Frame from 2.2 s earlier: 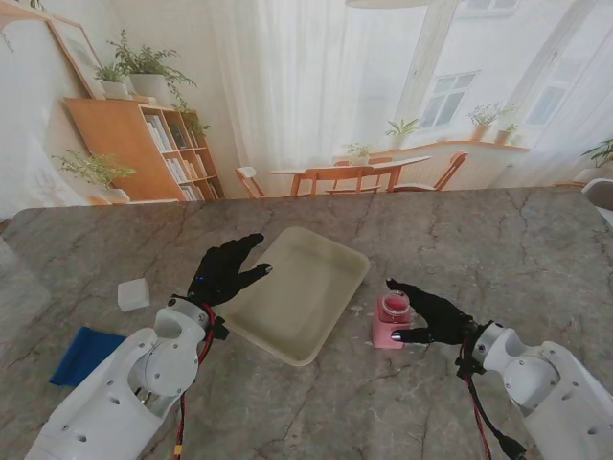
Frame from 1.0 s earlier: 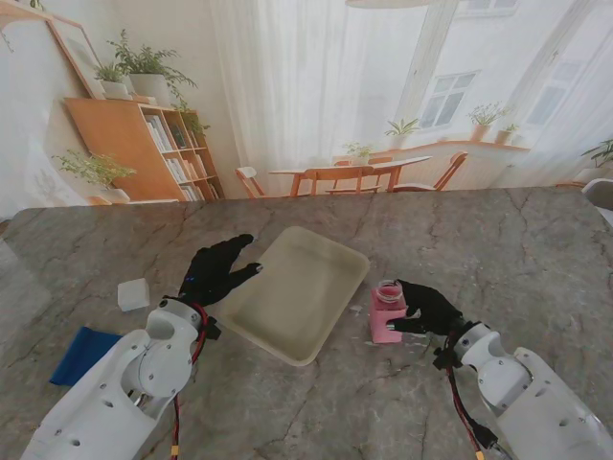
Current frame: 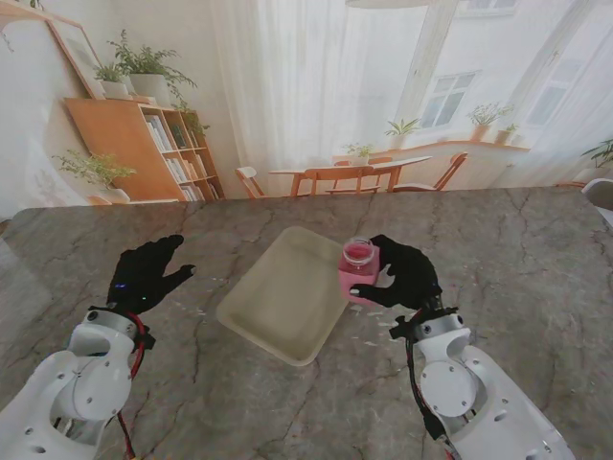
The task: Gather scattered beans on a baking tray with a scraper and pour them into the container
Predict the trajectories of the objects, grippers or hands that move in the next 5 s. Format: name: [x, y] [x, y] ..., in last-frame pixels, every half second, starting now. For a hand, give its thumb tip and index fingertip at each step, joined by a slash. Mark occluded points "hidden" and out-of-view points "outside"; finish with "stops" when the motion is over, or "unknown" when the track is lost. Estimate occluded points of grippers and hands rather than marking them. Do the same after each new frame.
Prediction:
pink square jar: [358, 272] [341, 269] [333, 269] [331, 271] [332, 270] [334, 271] [329, 275] [329, 281] stops
white square lid: hidden [133, 294] [133, 294] [134, 295] [139, 298] [143, 285] [168, 244] [247, 236] [286, 244] [302, 262] [311, 268]
left robot hand: [193, 269]/[182, 239] [165, 289]/[163, 254] [149, 306]/[152, 267] [141, 318]/[149, 278] [143, 313]/[153, 278] [149, 303]/[153, 268] [180, 264]/[175, 227] [261, 258]/[256, 216] [299, 267]/[297, 225] [310, 288]/[316, 246] [317, 294]/[330, 252]
right robot hand: [351, 290]/[372, 240] [334, 288]/[355, 238] [325, 288]/[346, 238] [323, 289]/[344, 239] [324, 288]/[346, 239] [325, 289]/[347, 239] [321, 294]/[340, 243] [321, 305]/[329, 254] stops

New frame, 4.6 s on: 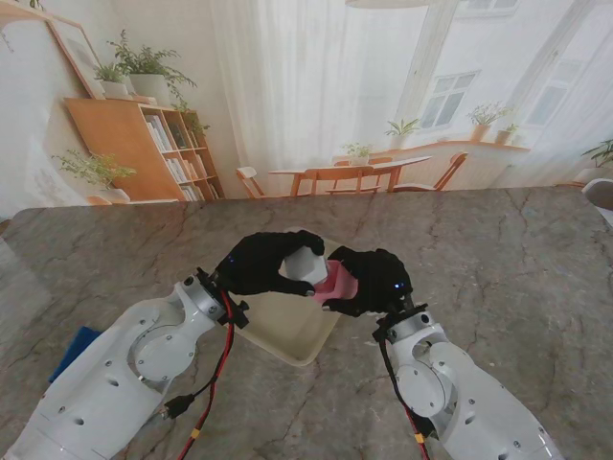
white square lid: [306, 265] [314, 269] [320, 271] [321, 271] [321, 269] [323, 267] [326, 265] [330, 266] stops
left robot hand: [312, 292]/[320, 250] [318, 294]/[333, 253] [320, 294]/[349, 262] [318, 294]/[354, 261] [316, 271]/[327, 227] [327, 261]/[317, 216] [343, 277]/[340, 237] [342, 282]/[353, 246] [343, 283]/[357, 247] [346, 278]/[350, 240] [348, 274]/[344, 233]
right robot hand: [324, 306]/[330, 255] [323, 306]/[332, 254] [323, 305]/[333, 254] [323, 305]/[334, 254] [324, 304]/[336, 252] [326, 304]/[340, 250] [328, 303]/[342, 251] stops

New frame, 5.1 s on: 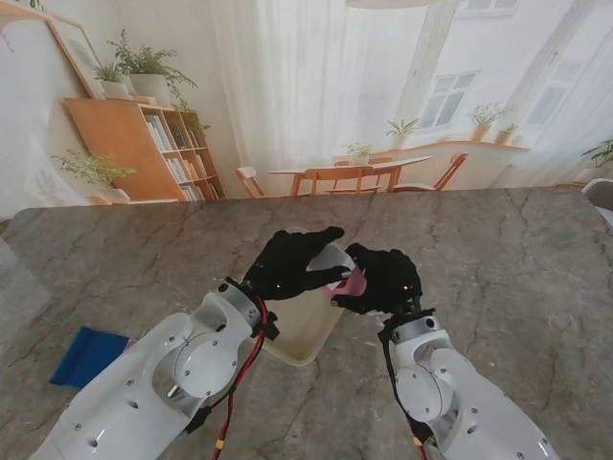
left robot hand: [349, 273]/[343, 232] [342, 283]/[353, 249] [335, 291]/[362, 264] [344, 283]/[355, 245] [351, 281]/[353, 236] [349, 289]/[363, 254] [343, 295]/[367, 261] [345, 281]/[356, 237] [356, 275]/[355, 239] [354, 286]/[367, 252] [345, 289]/[364, 273]

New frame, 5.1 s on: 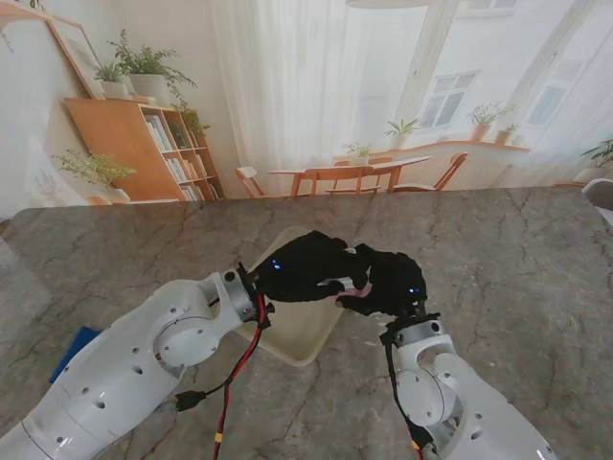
pink square jar: [349, 282] [349, 280] [349, 280] [349, 280] [349, 280] [349, 280] [347, 281] [347, 281] [347, 281] [359, 282] [388, 284]
white square lid: [338, 272] [340, 269] [337, 268] [336, 268] [336, 269] [336, 270] [336, 271] [336, 270] [338, 266] [355, 259] [386, 258]
left robot hand: [343, 289]/[363, 278] [339, 287]/[368, 264] [350, 291]/[367, 237] [353, 294]/[366, 234] [348, 294]/[367, 248] [344, 293]/[366, 260] [342, 294]/[365, 265] [340, 292]/[367, 257] [332, 275]/[355, 214] [287, 227]/[284, 185] [259, 243]/[254, 217]
right robot hand: [337, 303]/[355, 248] [337, 301]/[356, 247] [337, 301]/[354, 247] [336, 302]/[354, 247] [337, 302]/[354, 248] [337, 302]/[354, 248] [335, 304]/[353, 248] [334, 304]/[353, 248] [337, 302]/[357, 246] [350, 296]/[375, 244] [378, 295]/[405, 248]

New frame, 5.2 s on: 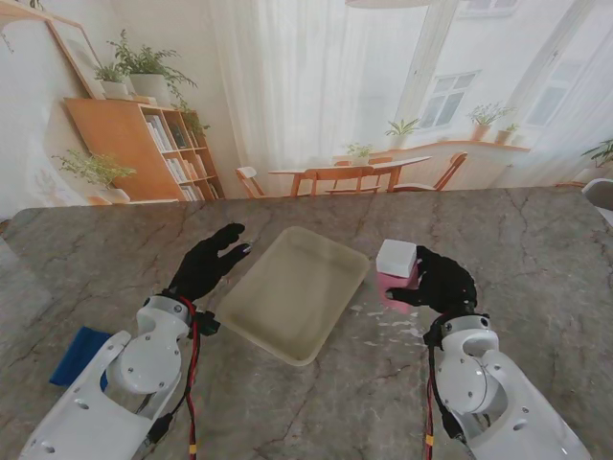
pink square jar: [397, 285] [402, 303] [403, 307] [408, 311] stops
white square lid: [397, 258] [400, 275] [400, 280] [410, 294] [413, 295] [417, 290] stops
left robot hand: [249, 248]/[243, 227] [247, 252]/[242, 233] [247, 252]/[242, 233] [247, 252]/[242, 233] [247, 252]/[242, 233] [247, 252]/[242, 233] [244, 252]/[239, 233] [238, 247]/[233, 226] [232, 229]/[227, 207] [233, 236]/[229, 215] [234, 239]/[229, 218]
right robot hand: [387, 294]/[415, 249] [394, 310]/[418, 268] [395, 313]/[417, 275] [401, 326]/[422, 289] [404, 328]/[425, 293] [408, 327]/[429, 291] [427, 322]/[446, 282] [456, 294]/[470, 256] [423, 242]/[430, 224] [419, 244]/[425, 230] [417, 244]/[422, 230]

